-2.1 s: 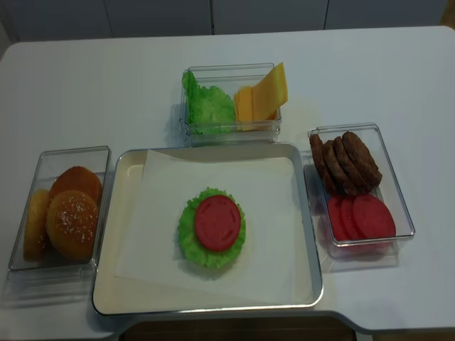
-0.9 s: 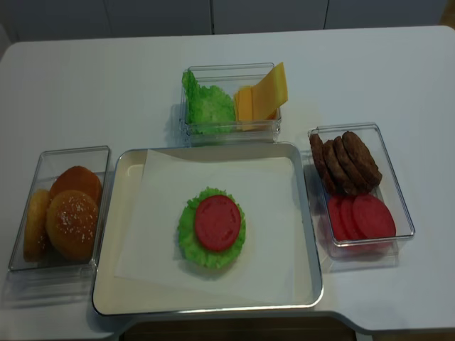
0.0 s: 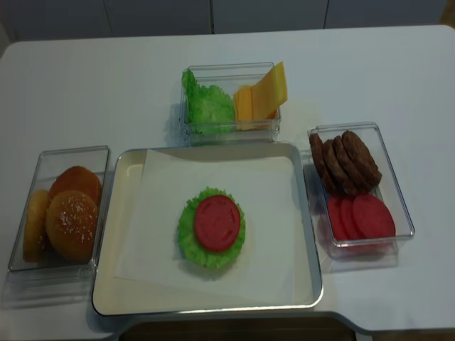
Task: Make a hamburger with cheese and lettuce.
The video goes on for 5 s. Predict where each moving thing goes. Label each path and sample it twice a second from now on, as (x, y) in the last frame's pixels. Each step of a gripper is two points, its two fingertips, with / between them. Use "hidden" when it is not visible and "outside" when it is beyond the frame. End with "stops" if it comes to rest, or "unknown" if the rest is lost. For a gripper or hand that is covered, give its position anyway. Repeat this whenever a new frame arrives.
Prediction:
black robot gripper: outside outside outside (401, 199)/(430, 213) (370, 172)/(405, 182) (343, 140)/(378, 145) (313, 140)/(347, 145) (304, 150)/(336, 152) (302, 152)/(332, 154) (300, 154)/(330, 157) (297, 155)/(326, 157)

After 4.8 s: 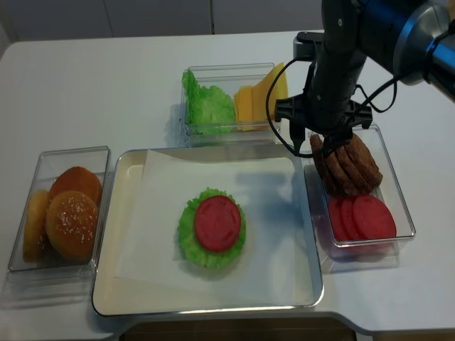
brown meat patty: (323, 165) (323, 165) (323, 165) (323, 165) (323, 165) (323, 165) (321, 167) (319, 164) (315, 152) (311, 142) (296, 147)
clear bin of patties and tomato slices: (359, 189) (359, 189) (359, 189) (359, 189) (359, 189) (359, 189) (356, 193) (355, 193) (351, 191) stops
black robot gripper: (296, 154)/(326, 156) (297, 156)/(326, 158) (298, 158)/(327, 160) (298, 160)/(326, 163) (301, 163)/(326, 165) (304, 164)/(325, 166) (313, 162)/(322, 163) (314, 158)/(321, 159) (310, 147)/(317, 148) (306, 135)/(314, 136) (291, 140)/(300, 140)

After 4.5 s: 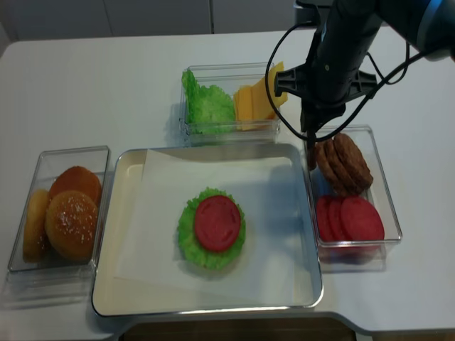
brown meat patty: (311, 141) (295, 148) (280, 154) (265, 160) (249, 166) (234, 172) (231, 173) (234, 175) (235, 187) stops
black robot gripper: (306, 135)/(314, 136) (290, 140)/(299, 140) (275, 145)/(284, 145) (259, 150)/(269, 149) (243, 156)/(253, 155) (226, 163)/(236, 161) (222, 166)/(232, 163) (225, 167)/(235, 164) (226, 177)/(237, 174) stops

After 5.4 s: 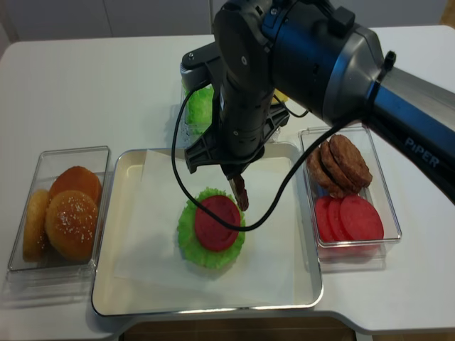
brown meat patty: (237, 187) (241, 196) (240, 200) (240, 201) (240, 200) (240, 201) (240, 201) (240, 201) stops
black robot gripper: (228, 178)/(239, 175) (232, 188)/(242, 184) (230, 190)/(241, 186) (231, 191)/(241, 188) (232, 191)/(242, 188) (232, 191)/(242, 188) (231, 192)/(242, 188) (231, 192)/(241, 189) (229, 194)/(240, 190) stops

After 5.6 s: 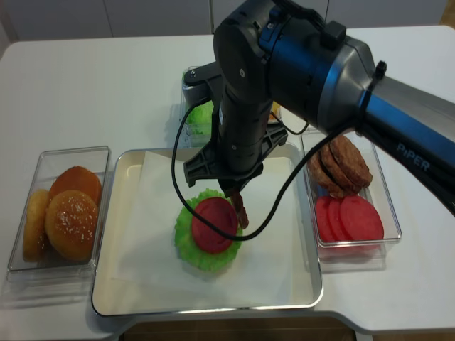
brown meat patty: (237, 205) (233, 208) (220, 229) stops
black robot gripper: (227, 195)/(238, 191) (220, 197)/(241, 191) (202, 226)/(226, 217) (190, 224)/(223, 213) (202, 193)/(237, 179) (253, 155)/(290, 141) (363, 156)/(395, 149) (414, 224)/(435, 249) outside outside outside

